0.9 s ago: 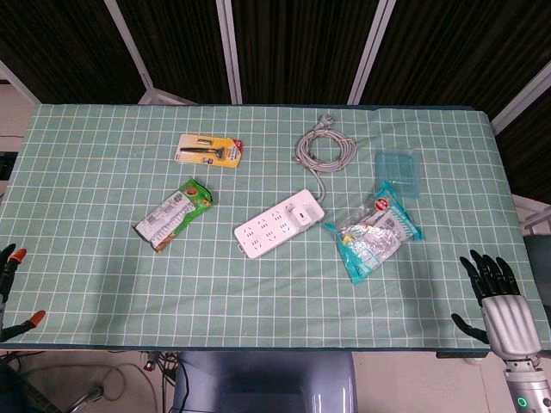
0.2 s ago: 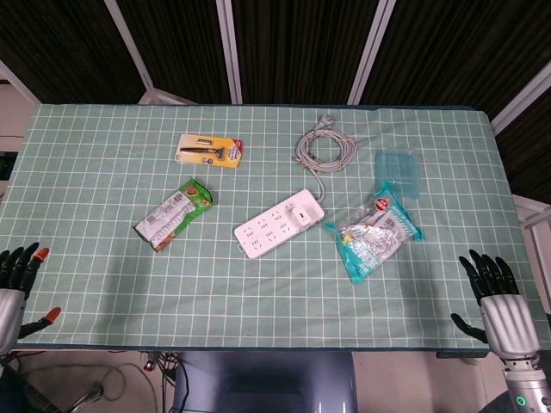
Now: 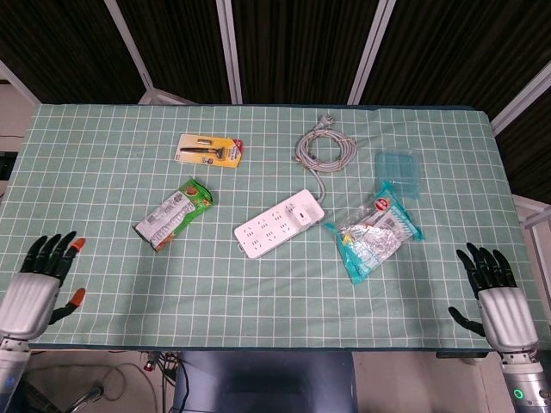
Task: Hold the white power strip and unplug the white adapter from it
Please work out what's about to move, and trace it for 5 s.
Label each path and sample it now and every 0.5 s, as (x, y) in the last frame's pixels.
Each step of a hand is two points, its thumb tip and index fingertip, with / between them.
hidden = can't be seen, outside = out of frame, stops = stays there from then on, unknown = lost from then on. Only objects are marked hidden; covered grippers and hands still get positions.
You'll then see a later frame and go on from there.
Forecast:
left robot hand: (83, 290)/(84, 239) (175, 264)/(195, 228) (226, 268)/(250, 237) (233, 268)/(256, 239) (240, 267)/(261, 239) stops
right robot hand: (449, 308)/(457, 250) (431, 284)/(434, 225) (402, 258)/(395, 198) (373, 246)/(358, 187) (338, 241)/(317, 186) (323, 240)/(298, 190) (318, 239)/(294, 196) (312, 236)/(291, 198) (310, 235)/(293, 201) (309, 231)/(294, 201) (308, 229)/(292, 201)

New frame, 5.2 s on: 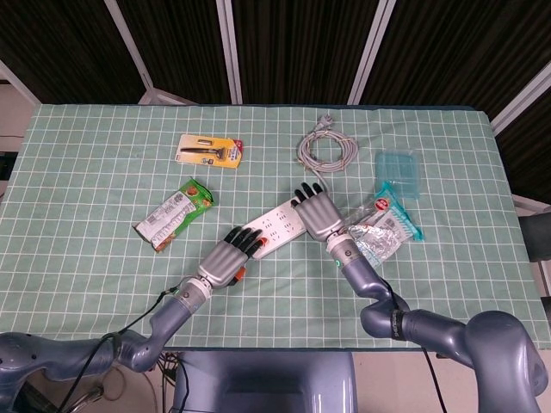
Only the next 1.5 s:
left robot hand: (244, 268)/(266, 239) (243, 266)/(264, 237) (226, 251)/(244, 216) (203, 236)/(217, 191)
right robot hand: (308, 229)/(292, 201) (308, 223)/(291, 194) (325, 228)/(309, 197) (347, 239)/(334, 209)

